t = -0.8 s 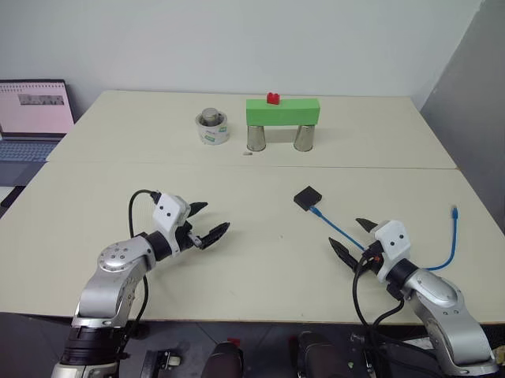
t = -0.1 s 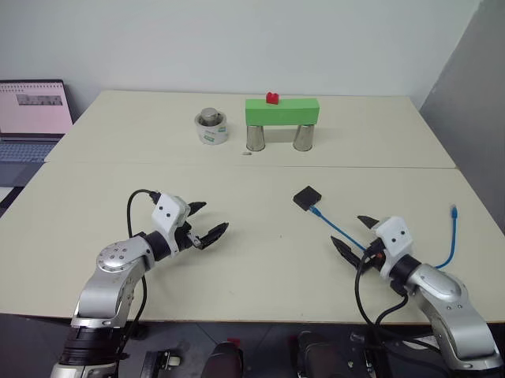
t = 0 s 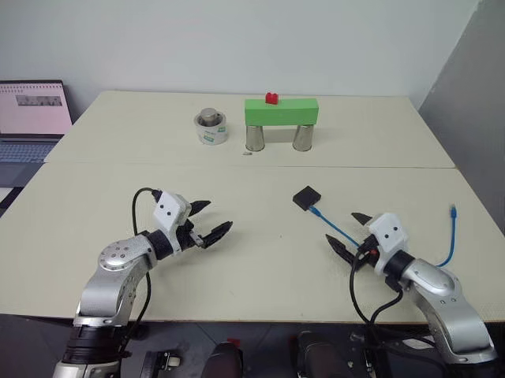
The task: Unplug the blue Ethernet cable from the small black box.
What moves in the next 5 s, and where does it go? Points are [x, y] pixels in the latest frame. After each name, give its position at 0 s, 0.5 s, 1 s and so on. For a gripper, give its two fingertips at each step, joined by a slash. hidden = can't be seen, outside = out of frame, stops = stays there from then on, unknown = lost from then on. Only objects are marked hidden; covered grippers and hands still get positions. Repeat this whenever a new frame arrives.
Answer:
small black box: [308, 198] [308, 198] [308, 198] [293, 199] [267, 209] [251, 213] [251, 214] [258, 220] [260, 220] [258, 218] [256, 217]
blue Ethernet cable: [395, 241] [395, 241] [395, 241] [388, 239] [372, 238] [361, 235] stops
left gripper: [211, 202]/[233, 222] [218, 203]/[237, 225] [226, 204]/[241, 228] [233, 206]/[244, 225] [245, 208]/[252, 225] [253, 212]/[256, 220] [253, 214]/[255, 220] [260, 219]/[259, 226] [263, 219]/[262, 226] [260, 217]/[260, 224] [259, 217]/[258, 224]
right gripper: [351, 213]/[325, 234] [337, 209]/[319, 223] [323, 206]/[312, 212] [306, 207]/[302, 211] [284, 214]/[283, 219] [270, 215]/[269, 220] [271, 214]/[272, 229] [275, 220]/[271, 237] [275, 221]/[270, 238] [275, 219]/[270, 235] [275, 219]/[270, 233]

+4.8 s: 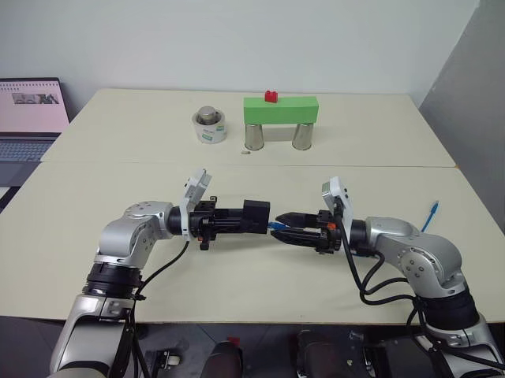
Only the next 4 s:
small black box: [256, 217] [256, 218] [257, 220] [255, 221] [245, 220] [245, 209] [221, 189] [197, 182] [193, 183]
blue Ethernet cable: [361, 236] [359, 237] [358, 239] [360, 240] [372, 241] [396, 235] [398, 235] [397, 235] [393, 235]
left gripper: [259, 217]/[258, 224] [259, 218]/[258, 225] [259, 220]/[259, 227] [258, 220]/[257, 227] [249, 219]/[246, 226] [249, 209]/[249, 215] [221, 187]/[226, 192] [193, 181]/[205, 186] [181, 192]/[206, 203]
right gripper: [275, 218]/[270, 233] [274, 221]/[270, 233] [272, 225]/[269, 232] [274, 226]/[272, 230] [294, 220]/[293, 223] [327, 183]/[315, 197] [305, 186]/[291, 209] [290, 190]/[278, 214] [294, 192]/[282, 216]

